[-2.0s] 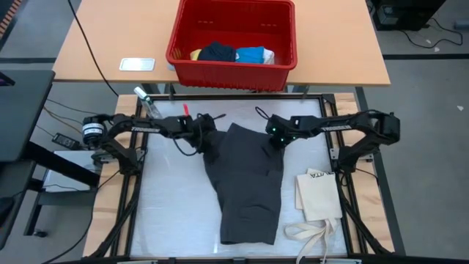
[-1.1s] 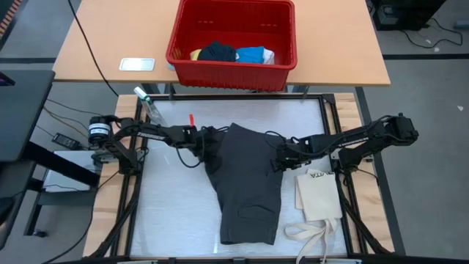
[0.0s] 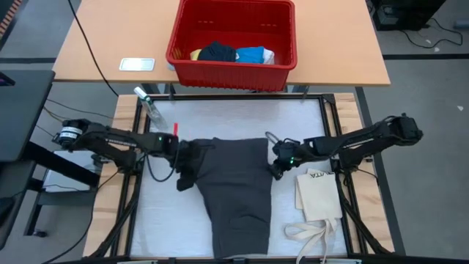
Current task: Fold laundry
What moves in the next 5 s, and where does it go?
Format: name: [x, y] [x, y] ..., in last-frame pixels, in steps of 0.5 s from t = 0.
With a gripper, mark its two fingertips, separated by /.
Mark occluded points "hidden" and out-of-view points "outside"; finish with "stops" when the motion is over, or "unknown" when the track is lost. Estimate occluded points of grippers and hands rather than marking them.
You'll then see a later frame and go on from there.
dark gray shorts: [234, 190] [230, 192] [230, 192] [230, 192] [227, 191] [214, 194] [204, 198] stops
robot's left gripper: [195, 179]/[195, 180] [196, 182]/[197, 183] [201, 153]/[204, 156] [205, 152]/[209, 156] [202, 150]/[202, 150] [182, 167]/[182, 167] [160, 171]/[161, 171] [162, 152]/[166, 156] [192, 193]/[191, 202] [195, 222]/[187, 235] [211, 231]/[201, 243]
robot's right gripper: [269, 169]/[269, 169] [263, 172]/[266, 169] [267, 154]/[273, 153] [267, 155]/[272, 154] [268, 155]/[273, 154] [268, 158]/[273, 157] [266, 155]/[270, 153] [259, 178]/[258, 172] [261, 192]/[256, 184] [257, 213]/[251, 205] [255, 214]/[252, 204]

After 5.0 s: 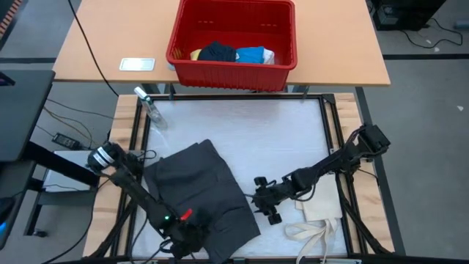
dark gray shorts: [204, 198] [209, 178] [213, 163] [211, 158] [211, 159] [211, 159] [211, 156] [209, 160] [211, 156] [214, 153] [216, 157]
robot's left gripper: [211, 231]/[201, 243] [217, 211]/[216, 212] [227, 190]/[226, 190] [230, 173]/[230, 174] [227, 148]/[227, 148] [222, 144]/[222, 145] [219, 140]/[219, 140] [216, 142]/[216, 143] [217, 139]/[217, 140] [217, 139]/[217, 140] [209, 151]/[209, 152]
robot's right gripper: [255, 214]/[252, 204] [259, 201]/[258, 192] [273, 179]/[274, 170] [267, 179]/[269, 171] [267, 170]/[270, 160] [258, 152]/[260, 137] [256, 164]/[256, 148] [257, 157]/[257, 137] [254, 169]/[252, 150] [257, 158]/[255, 140] [256, 160]/[255, 158]

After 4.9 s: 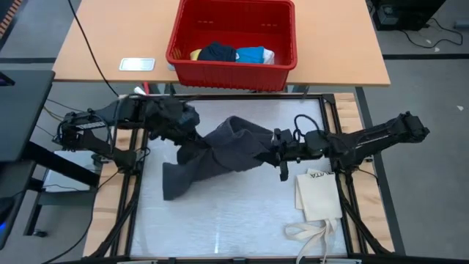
dark gray shorts: [215, 154] [220, 177] [225, 180] [230, 173] [231, 170] [231, 170] [217, 175] [202, 158] stops
robot's left gripper: [208, 147]/[208, 147] [215, 162]/[215, 163] [213, 132]/[215, 134] [215, 117]/[220, 119] [223, 134]/[228, 138] [226, 151]/[228, 154] [213, 147]/[214, 150] [213, 136]/[214, 139] [204, 157]/[205, 161] [200, 159]/[201, 164] [186, 167]/[187, 172]
robot's right gripper: [254, 157]/[254, 155] [269, 163]/[269, 162] [259, 146]/[260, 145] [262, 124]/[267, 123] [269, 124]/[274, 119] [266, 138]/[270, 133] [265, 168]/[270, 166] [257, 156]/[258, 150] [255, 167]/[254, 160] [256, 171]/[255, 164] [256, 165]/[256, 163]

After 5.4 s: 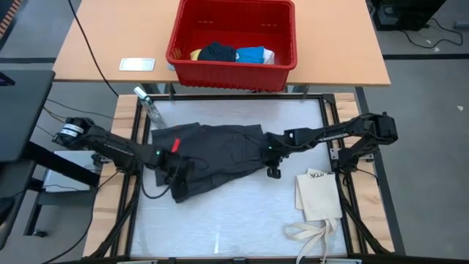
dark gray shorts: [204, 158] [204, 158] [204, 158] [204, 158] [204, 158] [204, 158] [207, 157] [216, 156] [217, 158] [218, 161] [221, 163]
robot's left gripper: [184, 178]/[185, 183] [184, 180]/[187, 190] [177, 175]/[180, 185] [177, 174]/[179, 182] [179, 177]/[179, 178] [179, 177]/[179, 178] [181, 178]/[181, 178] [200, 159]/[201, 159] [214, 182]/[215, 183] [214, 172]/[218, 178] [206, 164]/[209, 169]
robot's right gripper: [263, 167]/[263, 164] [263, 171]/[262, 164] [262, 168]/[263, 162] [262, 169]/[264, 163] [264, 167]/[263, 160] [259, 166]/[259, 163] [261, 152]/[261, 152] [269, 116]/[269, 116] [279, 126]/[279, 125] [259, 141]/[259, 140] [266, 153]/[266, 153]

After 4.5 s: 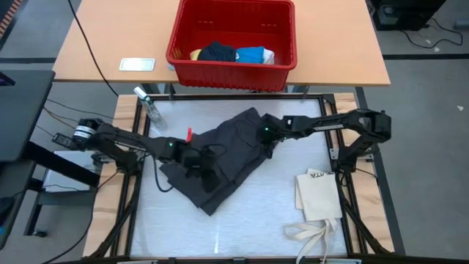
dark gray shorts: [218, 161] [221, 163] [224, 165] [226, 167] [227, 173] [226, 183] [225, 185] [216, 189] [212, 188] [212, 189] [216, 192]
robot's left gripper: [214, 172]/[218, 178] [206, 164]/[209, 169] [202, 171]/[206, 176] [197, 174]/[200, 179] [197, 190]/[198, 195] [208, 164]/[208, 170] [209, 153]/[210, 158] [197, 160]/[198, 164] [216, 134]/[218, 137] [221, 134]/[224, 138] [221, 142]/[223, 143]
robot's right gripper: [259, 141]/[259, 140] [266, 153]/[266, 153] [271, 164]/[271, 164] [257, 169]/[258, 168] [243, 178]/[243, 178] [248, 179]/[249, 179] [277, 181]/[278, 181] [262, 158]/[262, 158] [258, 150]/[267, 151] [249, 150]/[264, 152] [251, 152]/[252, 152]

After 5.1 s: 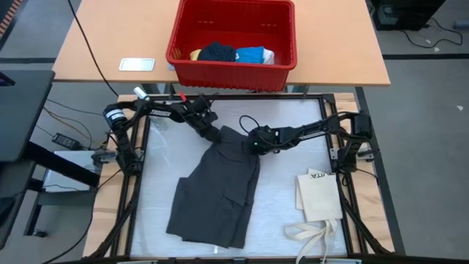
dark gray shorts: [218, 193] [231, 181] [241, 173] [237, 151] [230, 128] [227, 146] [223, 153] [218, 129] [215, 125] stops
robot's left gripper: [219, 141]/[221, 142] [214, 132]/[216, 135] [230, 125]/[228, 135] [229, 118]/[229, 119] [221, 112]/[221, 114] [212, 186]/[212, 187] [219, 157]/[219, 158] [213, 113]/[214, 114] [207, 112]/[209, 113] [204, 101]/[211, 106] [226, 123]/[230, 127]
robot's right gripper: [251, 152]/[252, 152] [251, 139]/[252, 138] [253, 137]/[254, 136] [261, 119]/[262, 118] [258, 109]/[259, 107] [245, 186]/[245, 184] [248, 157]/[249, 156] [248, 121]/[250, 120] [251, 124]/[259, 120] [251, 135]/[258, 132] [250, 141]/[257, 138]

